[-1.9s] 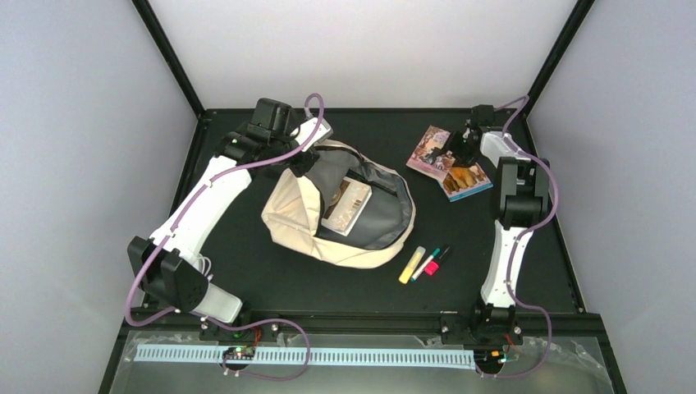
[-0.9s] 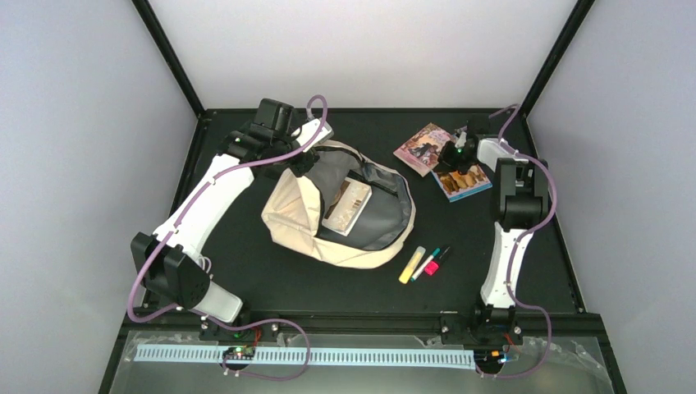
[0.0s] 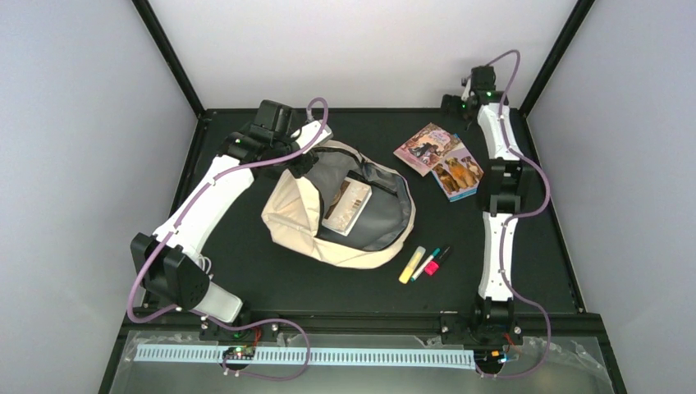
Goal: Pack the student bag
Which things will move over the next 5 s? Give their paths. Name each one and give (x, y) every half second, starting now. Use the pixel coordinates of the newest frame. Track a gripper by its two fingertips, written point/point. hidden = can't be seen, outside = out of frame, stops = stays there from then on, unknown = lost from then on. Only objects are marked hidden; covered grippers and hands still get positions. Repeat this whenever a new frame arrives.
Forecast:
cream backpack: (338, 206) (337, 205) (333, 202) (303, 195) (298, 196) stops
pink illustrated book: (425, 149) (422, 148) (423, 150) (423, 150) (427, 147) (426, 147) (426, 144) (429, 134) (418, 103) (365, 126) (311, 210)
beige and brown book: (347, 206) (346, 205) (338, 202) (309, 195) (304, 196) stops
robot's left gripper: (315, 154)/(315, 154) (315, 154)/(315, 154) (304, 149)/(304, 149) (265, 137)/(265, 137) (267, 138)/(267, 138) (267, 138)/(267, 138) (267, 138)/(267, 138) (268, 138)/(268, 138) (275, 140)/(275, 140) (282, 138)/(282, 138) (293, 154)/(293, 154)
robot's right gripper: (438, 112)/(465, 119) (431, 117)/(449, 130) (420, 131)/(443, 140) (409, 154)/(427, 136) (400, 171)/(410, 147) (406, 168)/(411, 148) (409, 163)/(411, 154) (414, 145)/(414, 145) (427, 99)/(427, 99) (374, 154)/(374, 154) (341, 212)/(341, 212)

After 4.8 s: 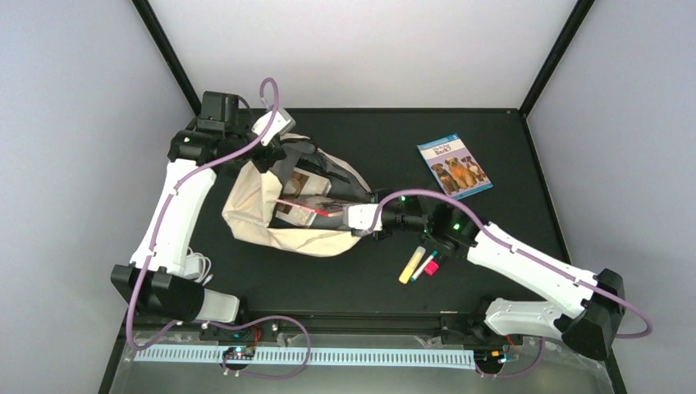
blue-edged book with dogs: (455, 168) (455, 168) (455, 168) (455, 168) (455, 168) (455, 168) (455, 168) (456, 168) (456, 167) (435, 171) (419, 177)
robot's left gripper: (290, 146)/(290, 146) (301, 162)/(301, 162) (298, 153)/(298, 153) stops
robot's right gripper: (343, 211)/(343, 211) (322, 213)/(321, 211) (328, 208)/(333, 170) (426, 147)/(460, 134) (433, 186)/(451, 171) (439, 191)/(453, 175) (440, 189)/(452, 175) (443, 134)/(474, 130) (456, 148)/(483, 155) (436, 164)/(461, 162) (425, 172)/(438, 167)

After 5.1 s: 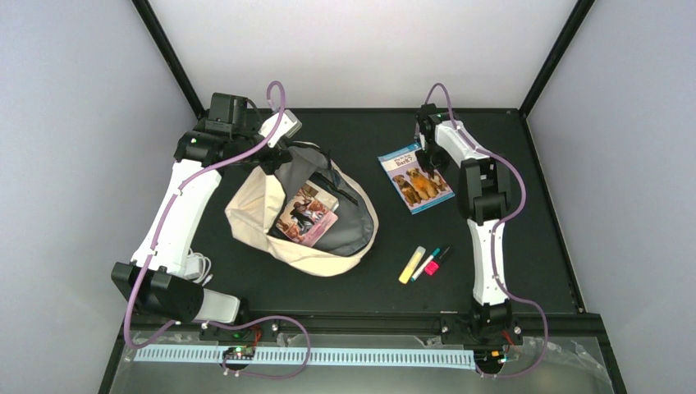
blue-edged book with dogs: (415, 178) (415, 178) (410, 181) (401, 184) (396, 186) (396, 186) (394, 185) (392, 181) (390, 178) (393, 171) (410, 166)
robot's left gripper: (295, 149)/(295, 149) (295, 149)/(295, 149) (288, 146)/(288, 146) (255, 131)/(256, 131) (318, 99)/(332, 131) (368, 150)/(374, 165) (368, 166)/(372, 180) (368, 165)/(372, 178) (367, 164)/(372, 178) (362, 118)/(374, 148) (355, 197)/(360, 230)
robot's right gripper: (430, 171)/(437, 169) (422, 157)/(443, 154) (410, 159)/(437, 158) (403, 175)/(426, 176) (402, 177)/(422, 185) (404, 171)/(420, 180) (402, 169)/(418, 179) (400, 166)/(411, 177) (395, 167)/(397, 169) (398, 162)/(398, 162) (417, 154)/(417, 154)

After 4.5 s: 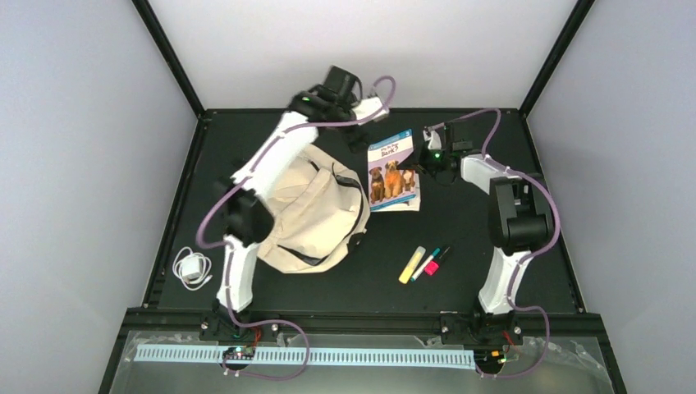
cream backpack: (295, 206) (295, 206) (295, 207) (295, 207) (297, 207) (300, 212) (301, 215) stops
blue-edged book with dogs: (394, 171) (412, 165) (420, 171) (416, 176) (385, 203) (344, 217) (319, 220) (309, 223) (309, 223) hidden hidden
robot's left gripper: (361, 114)/(373, 144) (355, 201)/(359, 233) (355, 207)/(357, 216) (343, 194)/(343, 194) (320, 158)/(320, 158) (322, 161)/(322, 161) (327, 163)/(328, 163) (320, 160)/(320, 160) (320, 162)/(320, 162) (325, 183)/(324, 218) (323, 135)/(330, 162)
robot's right gripper: (399, 161)/(399, 161) (417, 154)/(417, 154) (424, 161)/(424, 161) (424, 164)/(424, 164) (375, 185)/(375, 185) (340, 204)/(340, 204) (304, 191)/(309, 190) (326, 181)/(345, 174) (355, 227)/(375, 221) (357, 197)/(375, 194) (370, 140)/(383, 140)

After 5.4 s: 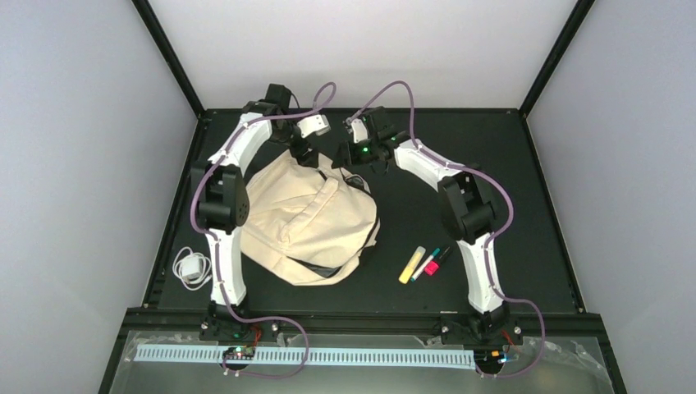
cream backpack: (306, 218) (306, 218) (306, 218) (307, 219) (308, 220) (307, 219) (308, 218) (311, 218) (313, 215) (306, 206) (298, 204)
robot's left gripper: (313, 138)/(322, 161) (314, 145)/(322, 167) (319, 148)/(325, 170) (337, 153)/(333, 180) (338, 173)/(338, 173) (329, 163)/(329, 163) (328, 142)/(326, 168) (359, 159)/(352, 183) (349, 167)/(349, 168) (331, 148)/(331, 149) (303, 135)/(303, 135)
robot's right gripper: (331, 158)/(341, 157) (330, 161)/(340, 160) (335, 168)/(335, 168) (337, 155)/(337, 155) (342, 162)/(342, 162) (361, 164)/(361, 164) (362, 160)/(362, 160) (361, 158)/(361, 158) (373, 164)/(373, 164) (373, 162)/(373, 162) (386, 204)/(386, 204)

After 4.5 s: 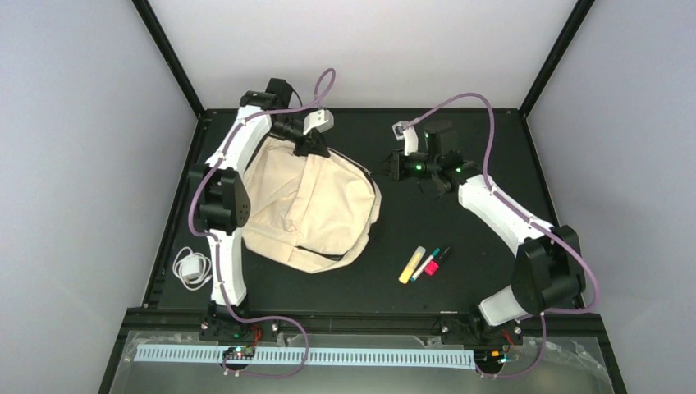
cream backpack: (306, 206) (297, 204) (294, 204) (294, 204) (294, 205) (294, 205) (298, 206) (304, 206) (306, 208) (305, 207) (293, 183)
blue-edged book with dogs: hidden hidden hidden hidden hidden hidden hidden hidden hidden (315, 232) (322, 199)
robot's left gripper: (331, 147)/(331, 148) (303, 136)/(303, 136) (307, 142)/(307, 143) (309, 145)/(309, 145) (311, 145)/(311, 146) (311, 146)/(311, 147) (326, 153)/(325, 171) (351, 132)/(348, 160) (352, 167)/(351, 168) (347, 160)/(347, 160) (317, 124)/(317, 124)
robot's right gripper: (373, 163)/(373, 163) (386, 204)/(386, 204) (370, 165)/(382, 148) (359, 179)/(363, 162) (352, 180)/(355, 162) (348, 167)/(348, 167) (353, 170)/(353, 170) (356, 174)/(356, 174) (362, 170)/(362, 170) (371, 180)/(371, 180) (375, 200)/(375, 200)

